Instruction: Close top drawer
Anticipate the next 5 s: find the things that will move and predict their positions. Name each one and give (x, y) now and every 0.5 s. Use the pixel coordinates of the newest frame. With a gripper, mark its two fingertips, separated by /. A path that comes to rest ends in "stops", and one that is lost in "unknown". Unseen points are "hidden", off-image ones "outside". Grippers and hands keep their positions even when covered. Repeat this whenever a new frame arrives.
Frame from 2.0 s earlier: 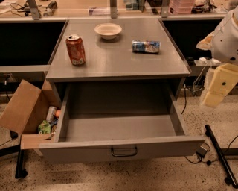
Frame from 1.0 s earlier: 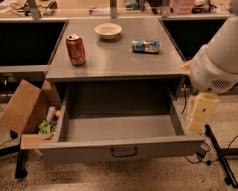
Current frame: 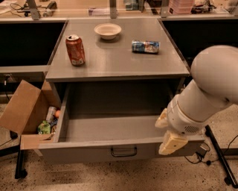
grey top drawer: (121, 122) (121, 122) (121, 122) (121, 122) (121, 122) (121, 121) (120, 119) (120, 119) (120, 119) (120, 114) (120, 109)
robot gripper with yellow fingers: (156, 125)/(161, 153) (155, 140)/(157, 150) (155, 148)/(157, 151) (160, 162)/(162, 165) (160, 167)/(162, 171) (159, 167)/(161, 170) (158, 163)/(159, 166) (157, 162)/(159, 167) (157, 160)/(160, 169) (156, 151)/(162, 170) (155, 142)/(164, 171)

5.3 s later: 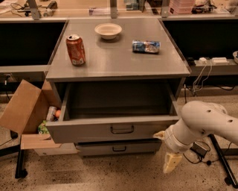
grey top drawer: (119, 105) (119, 105) (119, 105) (119, 104) (119, 104) (119, 104) (119, 103) (119, 92) (118, 89) stops
robot gripper with yellow fingers: (154, 136)/(165, 172) (156, 138)/(160, 153) (157, 137)/(158, 140) (157, 135)/(158, 138) (157, 134)/(158, 137) (157, 134)/(158, 137) (156, 129)/(160, 145) (156, 117)/(165, 153) (156, 112)/(162, 145) (157, 115)/(159, 125) (156, 113)/(157, 116)

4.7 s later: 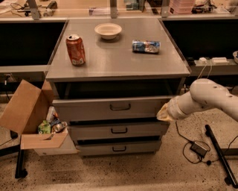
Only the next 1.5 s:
robot gripper with yellow fingers: (157, 116)/(158, 119) (156, 113)/(157, 115) (156, 110)/(157, 113) (156, 108)/(157, 111)

